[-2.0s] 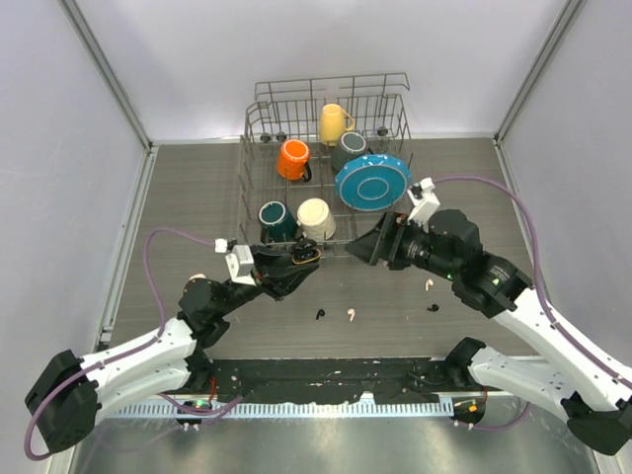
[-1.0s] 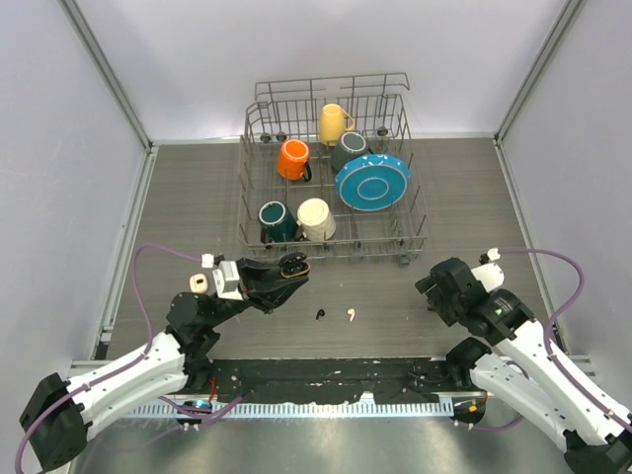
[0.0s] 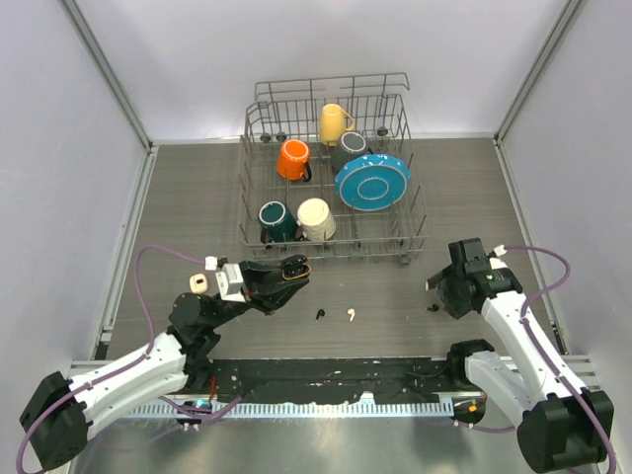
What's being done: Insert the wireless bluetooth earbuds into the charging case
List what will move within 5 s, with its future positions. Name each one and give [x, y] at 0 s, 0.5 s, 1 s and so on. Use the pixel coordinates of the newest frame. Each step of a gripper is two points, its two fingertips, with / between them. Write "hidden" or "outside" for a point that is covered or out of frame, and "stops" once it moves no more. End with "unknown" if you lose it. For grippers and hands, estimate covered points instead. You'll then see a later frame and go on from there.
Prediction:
black earbud: [433, 308] [433, 308] [433, 308] [433, 308] [433, 308] [433, 308] [433, 308] [433, 309] [427, 305] [410, 308] [405, 312]
robot's right gripper: [432, 288]/[446, 307] [430, 299]/[442, 314] [430, 299]/[441, 314] [431, 299]/[441, 314] [433, 301]/[442, 314] [433, 301]/[441, 313] [434, 302]/[442, 312] [435, 304]/[441, 312] [431, 302]/[436, 306] [412, 302]/[417, 304] [405, 308]/[411, 309]

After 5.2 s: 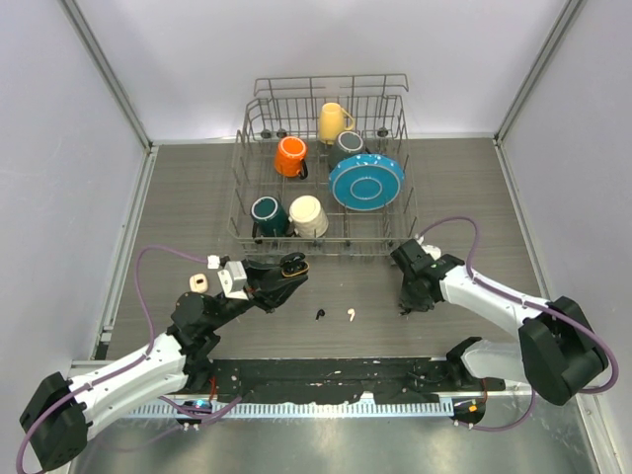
robot's right gripper: [406, 307]/[412, 308] [409, 310]/[415, 311] [400, 310]/[415, 315] [402, 308]/[417, 319] [405, 313]/[416, 323] [406, 310]/[415, 319] stops

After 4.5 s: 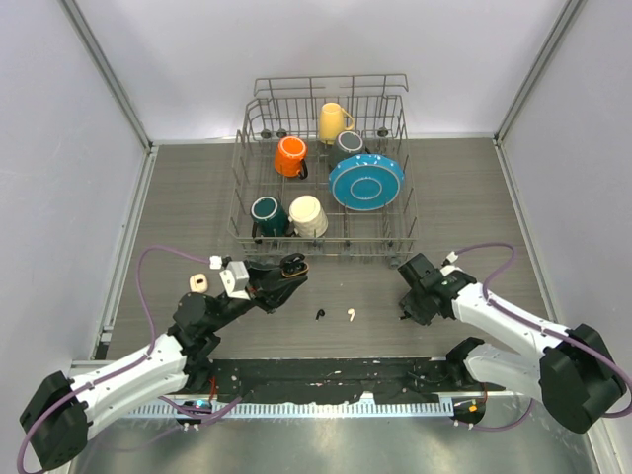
black charging case: [294, 266] [297, 265] [299, 264] [302, 264] [304, 263] stops
robot's left gripper: [301, 266]/[306, 275] [299, 266]/[304, 275] [300, 267]/[304, 275] [302, 268]/[307, 276] [307, 265]/[312, 273] [315, 265]/[319, 274] stops
robot's right gripper: [406, 310]/[413, 317] [407, 312]/[413, 317] [407, 310]/[413, 315] [403, 278]/[409, 281] [389, 240]/[395, 241] [346, 240]/[353, 237] [322, 245]/[329, 241] [318, 257]/[324, 252] stops

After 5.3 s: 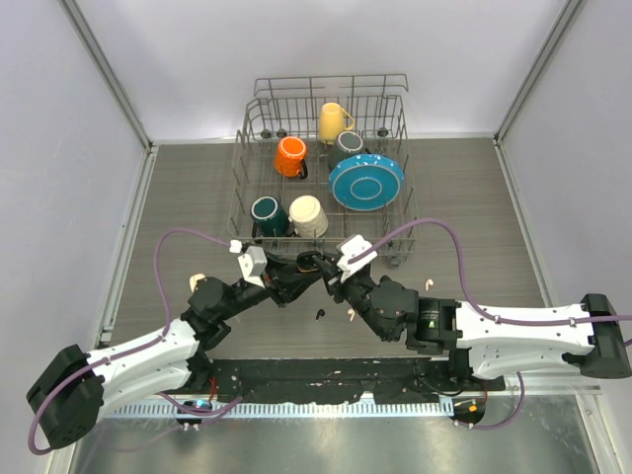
robot's right gripper: [316, 259]/[323, 254] [314, 266]/[321, 261] [340, 245]/[347, 243] [355, 234]/[362, 233] [357, 221]/[364, 220] [355, 218]/[361, 216] [349, 226]/[356, 224] [349, 229]/[355, 226] [349, 234]/[355, 231] [351, 232]/[357, 230] [349, 223]/[356, 220]

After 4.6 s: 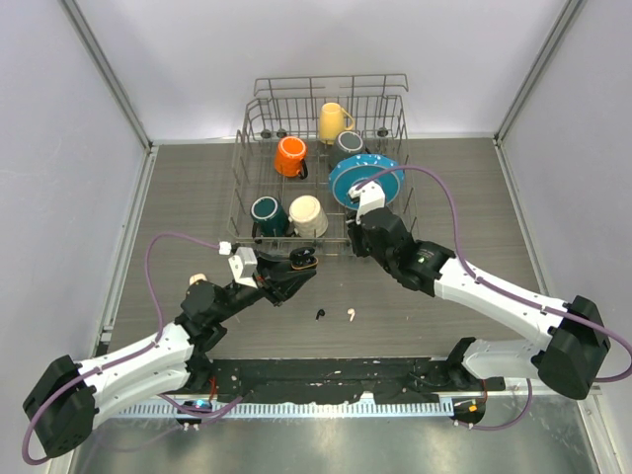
robot's right gripper: [351, 232]/[357, 229] [349, 216]/[355, 213] [325, 231]/[331, 226] [320, 245]/[325, 240] [315, 250]/[320, 245] [313, 254]/[319, 248] stops

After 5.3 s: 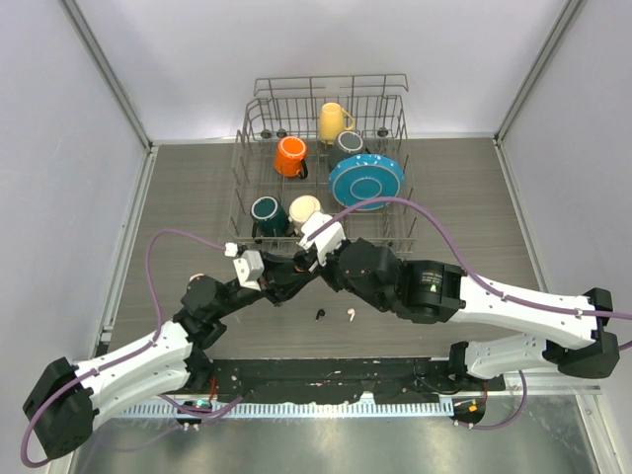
black charging case: [305, 261] [306, 260] [306, 259] [305, 259] [304, 258] [304, 258] [303, 257] [302, 255] [288, 256] [276, 258] [275, 259]
black earbud: hidden hidden [310, 263] [309, 263] [308, 262] hidden hidden [307, 259] [294, 258] [282, 260] [281, 261]
robot's left gripper: [314, 263]/[318, 273] [313, 263]/[317, 273] [313, 261]/[317, 270] [313, 260]/[317, 269] [313, 260]/[317, 269] [312, 258]/[316, 267] [312, 258]/[316, 266] [311, 257]/[316, 266] [294, 254]/[299, 264] [285, 257]/[291, 266] [284, 259]/[290, 267]
robot's right gripper: [313, 255]/[318, 249] [319, 247]/[325, 242] [325, 244]/[331, 238] [314, 252]/[319, 246] [311, 254]/[316, 247] [309, 257]/[313, 251] [299, 267]/[316, 245] [318, 230]/[351, 210] [341, 257]/[365, 257] [320, 293]/[344, 298] [320, 294]/[338, 303]

